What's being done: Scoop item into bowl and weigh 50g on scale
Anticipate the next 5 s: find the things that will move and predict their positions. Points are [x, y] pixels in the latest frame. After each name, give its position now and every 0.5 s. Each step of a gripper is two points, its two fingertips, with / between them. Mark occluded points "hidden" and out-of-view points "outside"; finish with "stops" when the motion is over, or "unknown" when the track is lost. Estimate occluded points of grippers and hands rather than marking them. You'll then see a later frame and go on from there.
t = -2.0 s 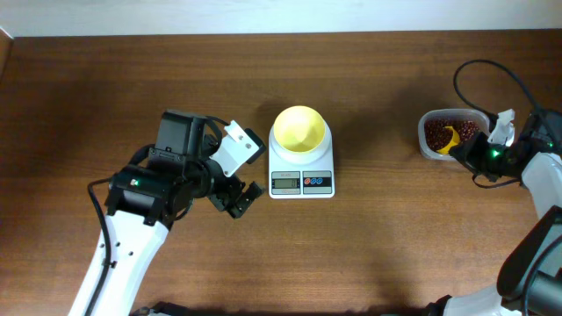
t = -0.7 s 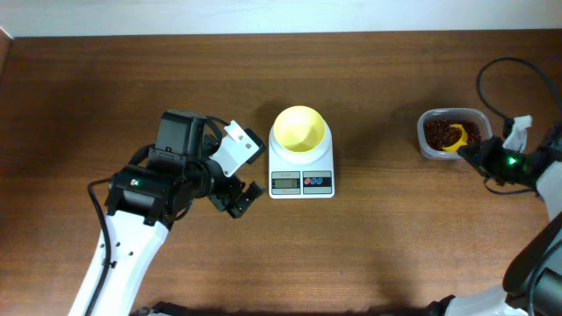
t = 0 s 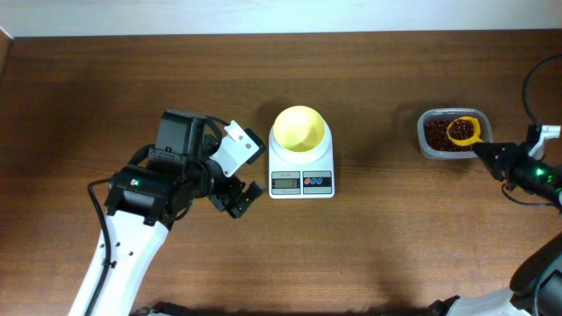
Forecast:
yellow measuring scoop: [476, 140] [472, 134] [448, 129] [397, 126] [349, 126] [344, 115] [335, 118] [337, 116] [329, 118] [326, 119] [323, 119]
robot's right gripper: [475, 146]/[475, 146] [471, 141]/[471, 141] [448, 136]/[448, 136] [397, 131]/[397, 131] [354, 132]/[354, 132] [348, 123]/[348, 123] [338, 124]/[338, 124] [340, 123]/[340, 123] [331, 125]/[331, 125] stops

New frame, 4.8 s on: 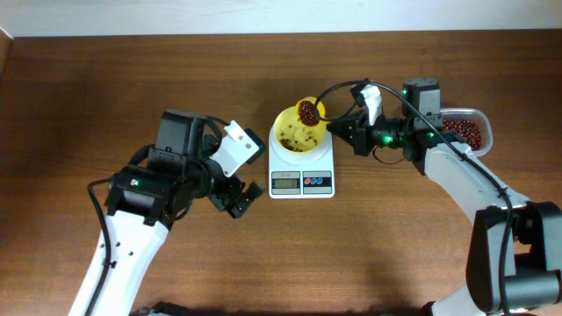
yellow measuring scoop: [324, 119] [323, 119] [321, 118] [319, 115] [319, 116] [318, 116] [317, 114] [318, 113] [317, 118] [321, 108] [359, 99]
robot's right gripper: [329, 126]/[329, 126] [328, 127]/[328, 127] [327, 125]/[327, 125] [324, 122]/[325, 122] [325, 123]/[325, 122] [325, 124]/[325, 123] [322, 121]/[322, 121] [323, 119]/[323, 119] [320, 128]/[320, 127] [325, 123]/[325, 123] [395, 80]/[395, 80]

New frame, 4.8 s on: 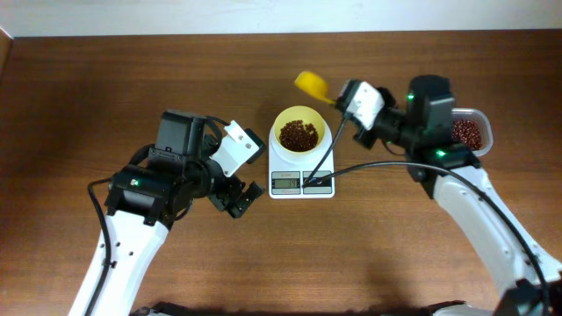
yellow measuring scoop: [326, 94] [408, 105] [458, 120] [460, 128] hidden hidden hidden [446, 138] [461, 141] [467, 137] [441, 126]
robot's right gripper: [336, 101]/[336, 101] [429, 108]/[429, 108] [458, 136]/[458, 136] [462, 140]/[462, 140] [470, 140]/[470, 140] [474, 145]/[475, 145] [455, 145]/[455, 145] [439, 150]/[440, 150] [459, 148]/[459, 148] [464, 144]/[464, 144] [447, 134]/[447, 134]

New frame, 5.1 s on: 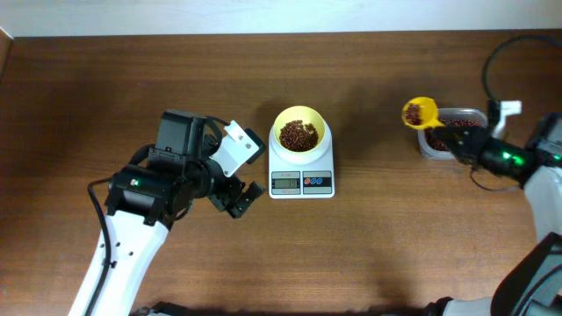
yellow measuring scoop: [435, 123] [363, 121] [330, 116] [328, 112] stops
robot's right gripper: [432, 130]/[432, 130] [358, 122]/[358, 122] [330, 127]/[330, 127] [334, 121]/[334, 121] [335, 120]/[335, 120] [331, 120]/[331, 120] stops

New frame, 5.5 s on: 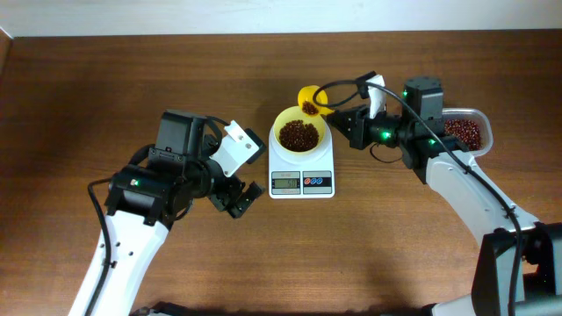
yellow measuring scoop: [327, 111] [381, 93] [441, 123] [487, 120] [478, 120] [437, 157] [423, 215] [418, 230] [418, 231] [418, 233] [418, 247]
robot's right gripper: [328, 117]/[329, 117] [378, 99]/[378, 99] [454, 125]/[454, 125] [497, 128]/[497, 128] [481, 124]/[481, 124] [434, 175]/[434, 175] [418, 216]/[418, 216] [397, 218]/[428, 242] [396, 229]/[428, 252] [402, 221]/[437, 237] [405, 237]/[446, 245]

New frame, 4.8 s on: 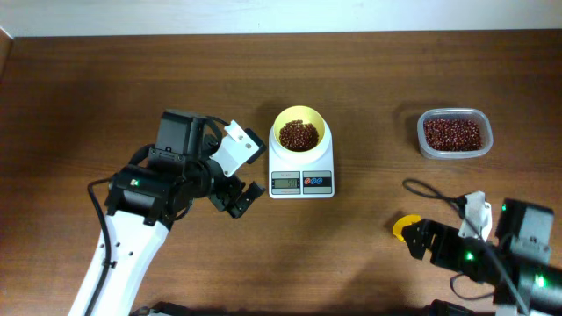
yellow measuring scoop: [419, 238] [416, 262] stops
robot's left gripper: [233, 156]/[264, 190] [233, 156]/[264, 190] [233, 156]/[264, 190] [233, 156]/[264, 190] [233, 156]/[264, 190] [233, 156]/[264, 190] [233, 156]/[264, 190] [218, 223]/[248, 254] [223, 210]/[252, 241] [188, 130]/[231, 159] [161, 179]/[212, 190]
robot's right gripper: [403, 231]/[441, 243] [414, 225]/[458, 229] [401, 198]/[444, 193] [403, 191]/[447, 184] stops

